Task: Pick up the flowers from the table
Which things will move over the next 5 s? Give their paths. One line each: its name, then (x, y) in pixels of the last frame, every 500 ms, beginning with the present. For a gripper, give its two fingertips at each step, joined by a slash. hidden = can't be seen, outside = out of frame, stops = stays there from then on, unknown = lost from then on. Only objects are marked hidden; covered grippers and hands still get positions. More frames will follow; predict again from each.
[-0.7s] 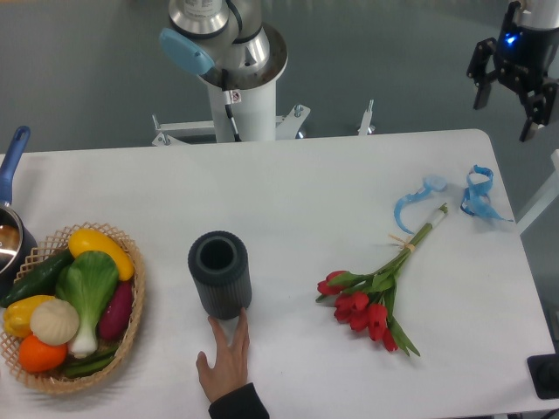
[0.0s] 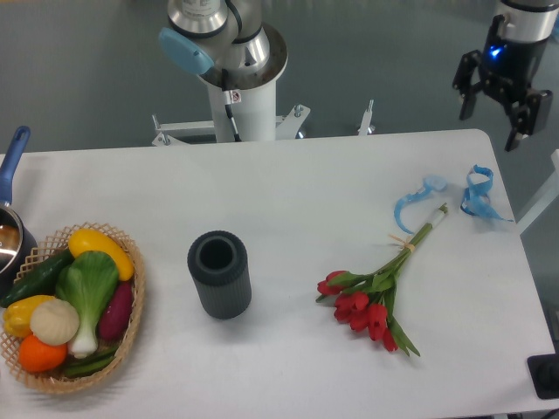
bouquet of red tulips: (380, 286) (380, 286) (380, 286) (380, 286) (380, 286) (380, 286) (380, 286) (382, 287) (391, 289) (396, 281) (382, 251)
gripper: (509, 146)/(467, 118) (466, 175)/(423, 147) (432, 221)/(386, 197) (422, 258)/(378, 233) (424, 286)/(382, 260) (409, 295)/(370, 268) (407, 294)/(369, 268) (397, 292)/(375, 277) (393, 290)/(380, 280) (411, 282)/(393, 273) (386, 252)/(364, 243)

